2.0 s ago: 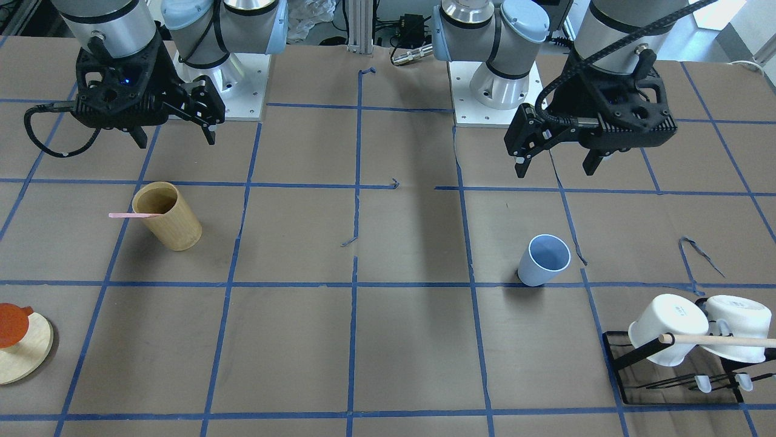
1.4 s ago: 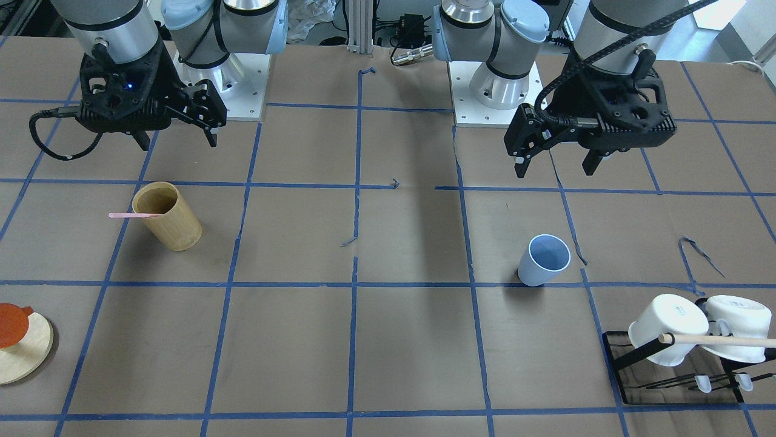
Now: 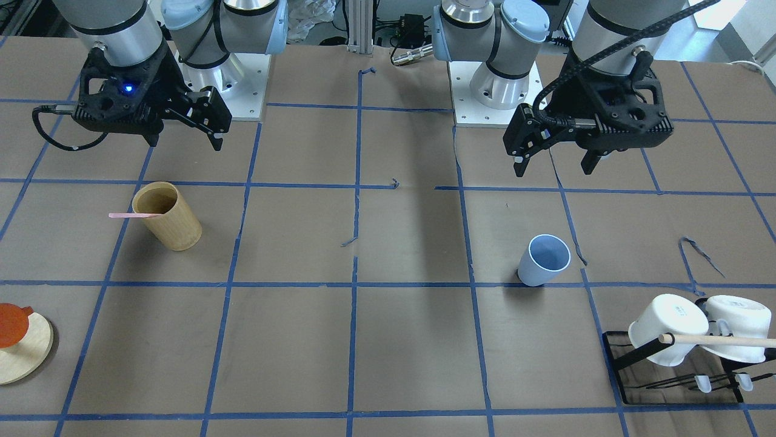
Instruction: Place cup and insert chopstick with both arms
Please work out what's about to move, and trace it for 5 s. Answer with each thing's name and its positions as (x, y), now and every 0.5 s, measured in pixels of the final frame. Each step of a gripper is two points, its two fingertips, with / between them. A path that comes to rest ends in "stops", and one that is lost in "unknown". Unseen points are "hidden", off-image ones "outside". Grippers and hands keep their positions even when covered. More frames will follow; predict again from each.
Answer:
light blue cup: (544, 260) (544, 260) (544, 260) (544, 260) (544, 260) (544, 260) (544, 260) (544, 260) (523, 259) (491, 259) (448, 261)
pink chopstick: (144, 216) (144, 216) (144, 216) (144, 216) (144, 216) (144, 216) (144, 216) (144, 216) (142, 214) (139, 212) (130, 206)
robot's left gripper: (581, 170)/(520, 173) (581, 171)/(519, 174) (580, 172)/(519, 175) (580, 173)/(519, 175) (595, 181)/(536, 184) (617, 220)/(569, 225) (589, 237)/(546, 241) (585, 248)/(544, 252) (571, 256)/(547, 259) (542, 255)/(539, 255) (454, 248)/(452, 249)
robot's right gripper: (217, 146)/(159, 143) (220, 147)/(163, 142) (219, 147)/(162, 143) (221, 147)/(164, 143) (208, 159)/(150, 154) (155, 199)/(100, 192) (138, 214)/(89, 207) (143, 219)/(108, 215) (133, 219)/(122, 218) (128, 218)/(123, 218) (108, 207)/(103, 206)

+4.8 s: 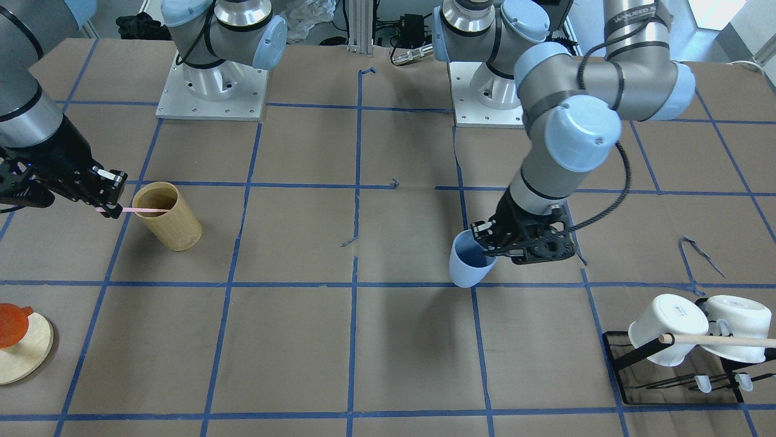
light blue cup: (472, 259) (410, 264) (349, 269) (344, 269) stops
pink chopstick: (137, 210) (120, 199) (104, 188) (128, 198) (180, 205) (249, 212) (298, 227) (334, 240) (332, 246) (335, 269) (336, 283)
robot's left gripper: (493, 252)/(490, 252) (410, 249)/(408, 250) (369, 256)/(367, 257) (362, 256)/(358, 257) (397, 253)/(354, 262) (486, 232)/(433, 236) (530, 195)/(473, 196) (539, 184)/(481, 185) (540, 179)/(482, 181) (548, 163)/(490, 166) (565, 166)/(505, 164)
robot's right gripper: (118, 213)/(113, 213) (92, 196)/(87, 196) (77, 190)/(72, 190) (96, 197)/(90, 197) (148, 201)/(142, 201) (230, 201)/(223, 201) (313, 222)/(307, 222) (329, 231)/(323, 231) (327, 236)/(321, 235) (342, 235)/(302, 232) (307, 217)/(245, 210)

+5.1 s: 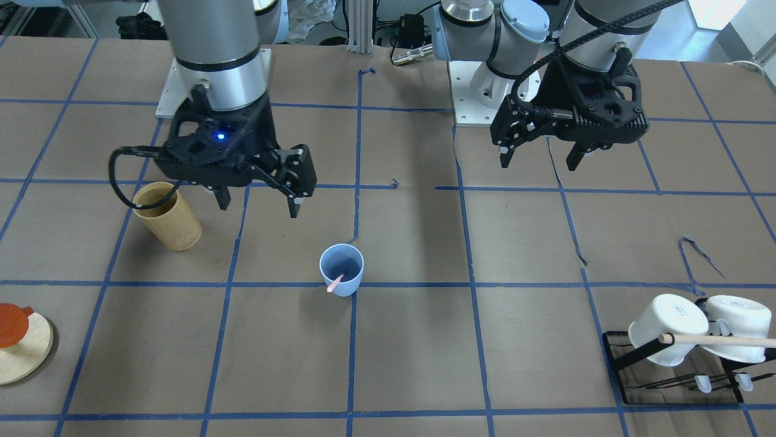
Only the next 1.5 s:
robot's right gripper: (295, 213)/(232, 206) (220, 165)/(155, 160) (214, 134)/(151, 132) (218, 139)/(156, 138)

